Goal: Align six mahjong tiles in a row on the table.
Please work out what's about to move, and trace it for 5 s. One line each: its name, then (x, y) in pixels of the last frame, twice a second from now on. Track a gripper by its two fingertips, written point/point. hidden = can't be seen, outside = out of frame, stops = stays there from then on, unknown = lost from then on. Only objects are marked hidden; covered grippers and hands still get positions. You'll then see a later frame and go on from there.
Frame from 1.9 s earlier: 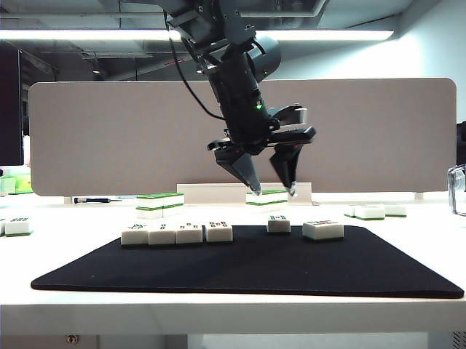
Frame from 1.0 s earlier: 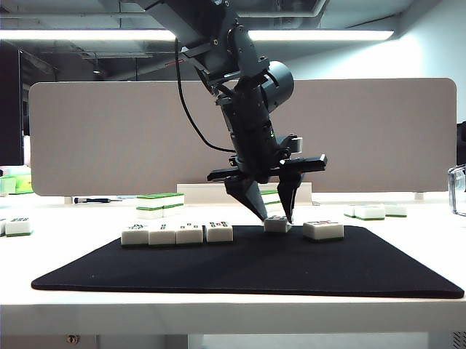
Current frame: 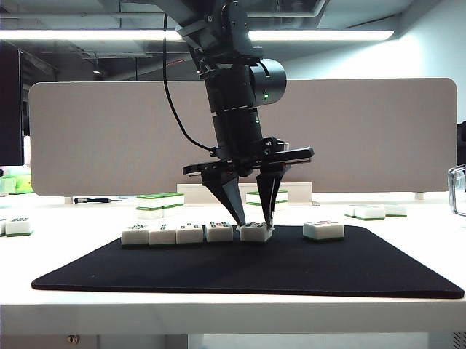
white and green mahjong tile: (256, 233) (256, 233) (252, 232) (244, 232) (236, 232) stops
white and green mahjong tile: (323, 230) (323, 230) (323, 230) (323, 230) (323, 230) (323, 230) (323, 230) (318, 228) (298, 218) (280, 225) (278, 231)
robot's left gripper: (245, 229)/(270, 228) (263, 204)/(285, 201) (275, 230)/(286, 231) (262, 228)/(274, 230) (256, 212)/(267, 214) (295, 202)/(331, 208) (308, 218)/(345, 227) (317, 225)/(338, 228) (287, 214)/(311, 213) (269, 224)/(293, 220) (262, 231)/(302, 223)

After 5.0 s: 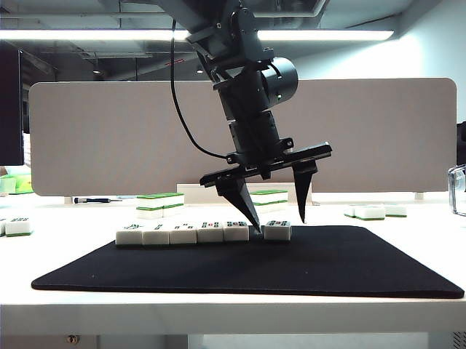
white and green mahjong tile: (277, 231) (277, 231) (278, 231) (281, 230) (279, 230) (279, 230) (268, 231) (262, 231) stops
robot's left gripper: (261, 231)/(304, 222) (264, 175)/(288, 181) (277, 210)/(280, 225) (283, 220)/(286, 230) (274, 208)/(294, 220) (276, 227)/(292, 234) (260, 229)/(273, 236) (254, 229)/(264, 239) (201, 173)/(214, 175) (188, 122)/(190, 121) (167, 76)/(170, 76)

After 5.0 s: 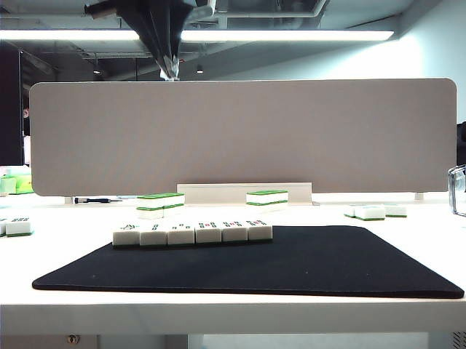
robot's left gripper: (168, 80)/(170, 80) (165, 68)/(168, 68) (160, 69)/(162, 69) (143, 52)/(146, 52) (81, 68)/(83, 68) outside outside outside outside outside outside

